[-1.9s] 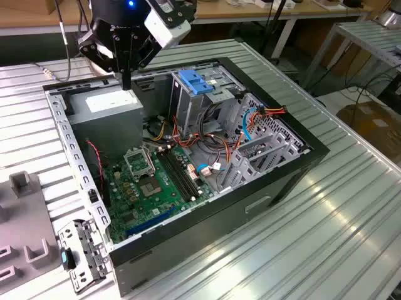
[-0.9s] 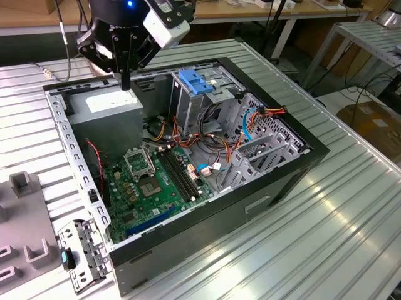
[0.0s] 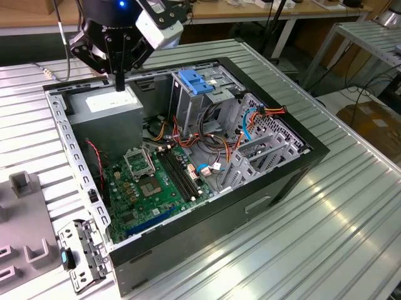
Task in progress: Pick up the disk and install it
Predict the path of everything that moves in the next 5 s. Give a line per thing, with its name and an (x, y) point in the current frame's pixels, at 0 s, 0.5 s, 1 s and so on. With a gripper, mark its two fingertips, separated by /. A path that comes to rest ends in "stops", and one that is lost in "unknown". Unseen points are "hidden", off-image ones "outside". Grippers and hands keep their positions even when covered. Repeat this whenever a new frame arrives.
gripper: (121, 91)/(120, 91) (119, 91)/(119, 91) (118, 91)/(117, 91) (115, 92)/(115, 92) (113, 92)/(113, 93) (111, 93)/(111, 93) (110, 93)/(110, 93) (109, 94)/(108, 94) (107, 94)/(106, 94) (105, 94)/(105, 94) (103, 95)/(103, 95)

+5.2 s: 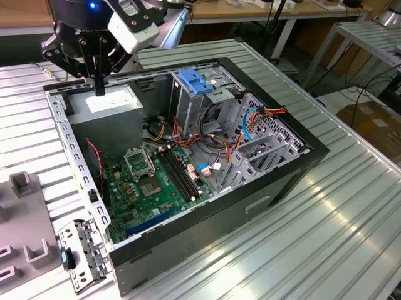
gripper: (102, 95)/(101, 95) (99, 96)/(99, 96) (97, 96)/(97, 96) (94, 97)/(94, 97) (90, 98)/(90, 98) (87, 99)/(87, 99) (84, 99)/(83, 100) (80, 100)/(80, 100) (77, 101)/(76, 101) (74, 102)/(73, 102) (71, 103)/(71, 103)

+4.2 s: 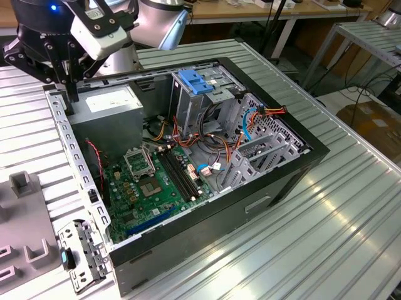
gripper: (75, 102)/(75, 102) (73, 102)/(73, 102) (70, 103)/(70, 103) (68, 104)/(67, 104) (63, 105)/(62, 105) (56, 106)/(56, 107) (50, 108)/(50, 108) (45, 109)/(44, 109) (39, 111)/(38, 111) (33, 112)/(33, 112) (30, 113)/(29, 113)

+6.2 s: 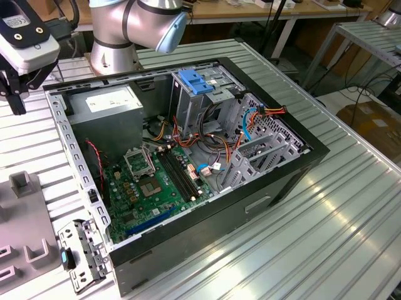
gripper: (22, 115)/(21, 115) (19, 116)/(18, 116) (14, 117)/(13, 117) (8, 118)/(8, 118) outside outside outside outside outside outside outside

